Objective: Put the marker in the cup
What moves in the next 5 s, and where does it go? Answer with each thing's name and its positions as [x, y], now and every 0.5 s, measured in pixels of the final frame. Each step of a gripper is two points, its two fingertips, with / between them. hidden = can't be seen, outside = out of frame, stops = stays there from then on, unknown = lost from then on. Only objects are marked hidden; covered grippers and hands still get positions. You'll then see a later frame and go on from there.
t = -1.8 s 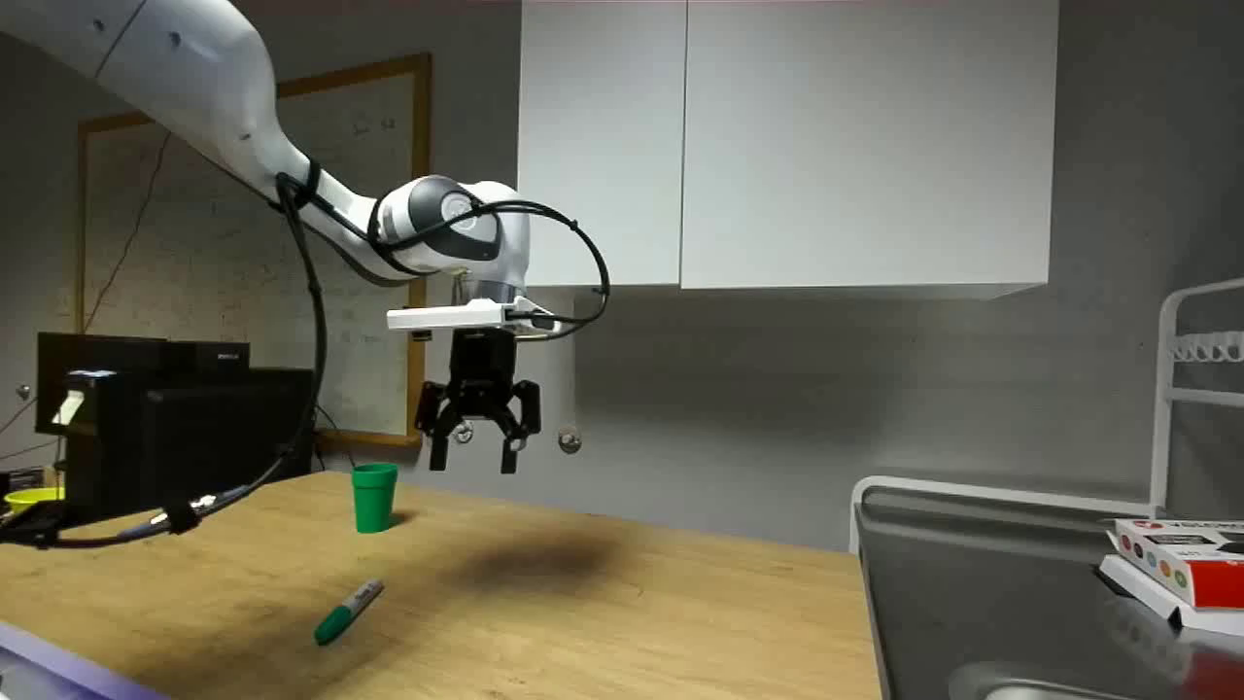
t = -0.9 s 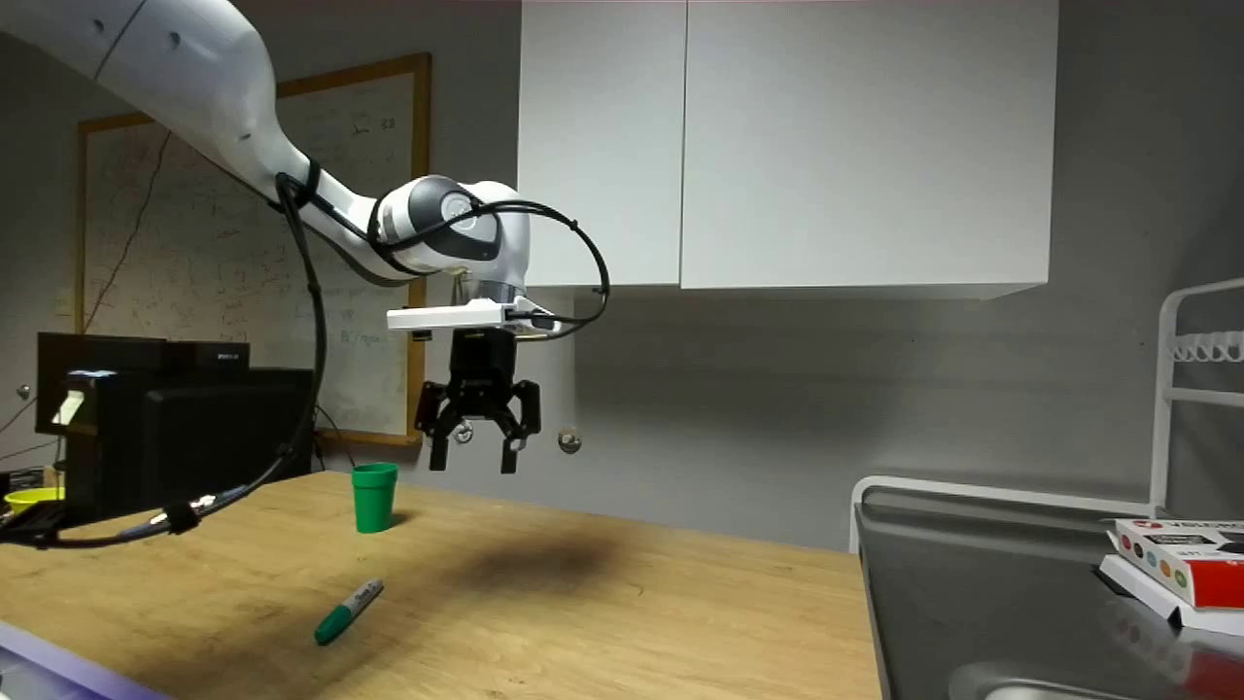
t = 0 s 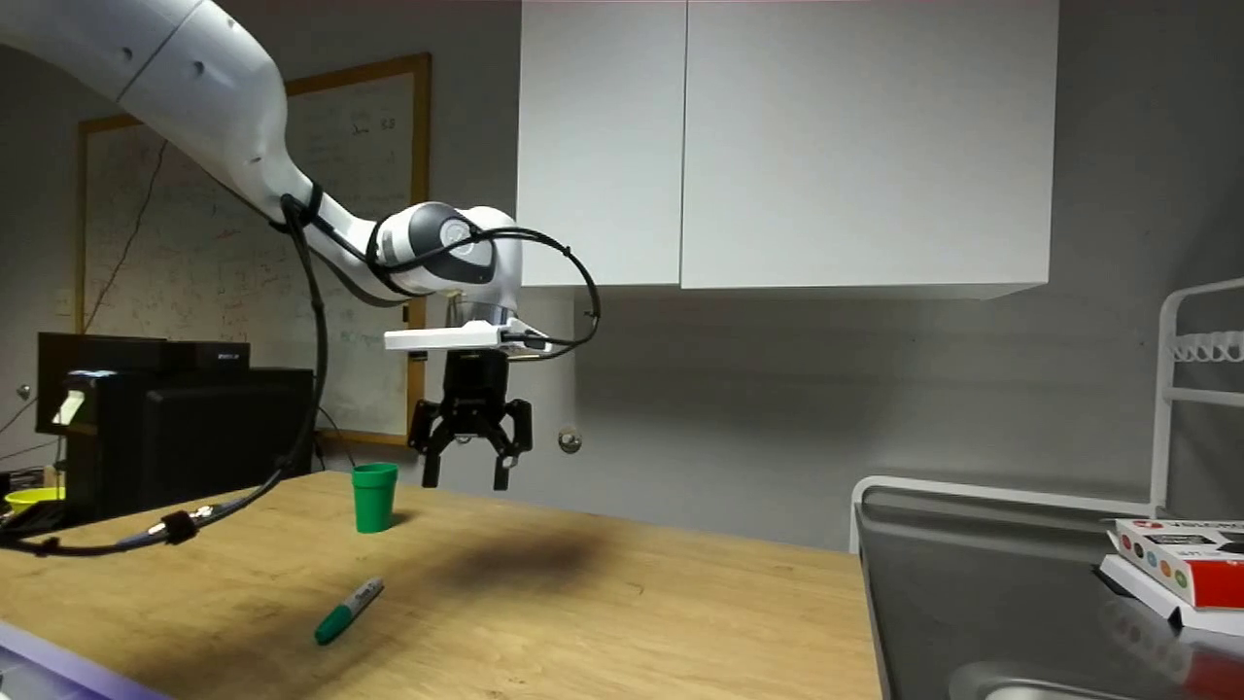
green marker: [348, 612] [348, 612] [348, 612] [348, 612] [348, 612] [348, 612] [357, 612] [379, 600] [429, 539] [453, 458] [428, 408]
gripper: [499, 491]/[433, 489] [460, 519]/[394, 520] [426, 563]/[358, 564] [398, 599]/[325, 599] [391, 608]/[316, 608] [394, 618]/[317, 618] [387, 617]/[349, 618] [380, 615]/[365, 615] [438, 550]/[425, 551] [462, 461]/[452, 462] [434, 414]/[426, 416]

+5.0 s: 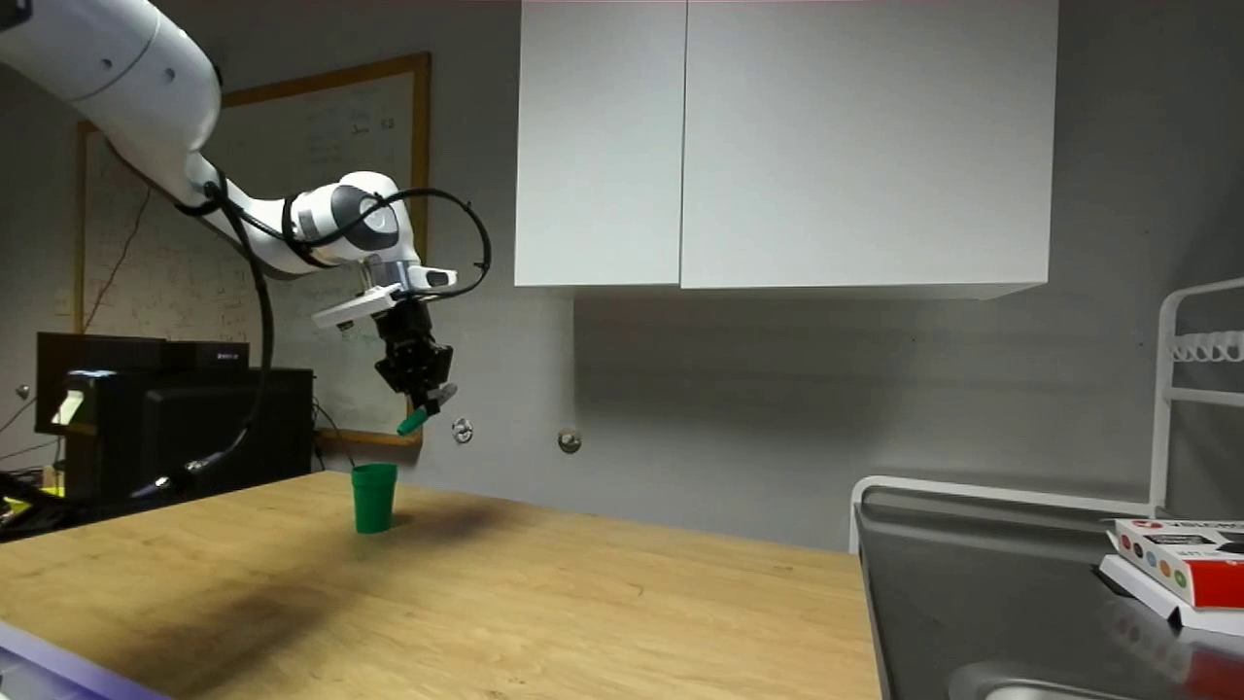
green marker: [428, 408] [396, 420] [368, 433] [370, 447] [389, 437] [403, 436] [412, 439] [412, 426] [403, 432] [392, 453] [381, 476]
gripper: [434, 414]/[426, 416] [398, 408]/[390, 410] [376, 436]/[368, 438] [378, 453]/[370, 455] [398, 441]/[390, 444] [418, 432]/[411, 434] [418, 442]/[413, 443] [419, 427]/[414, 428] [410, 435]/[404, 436] [398, 455]/[392, 456] [395, 461]/[379, 464]

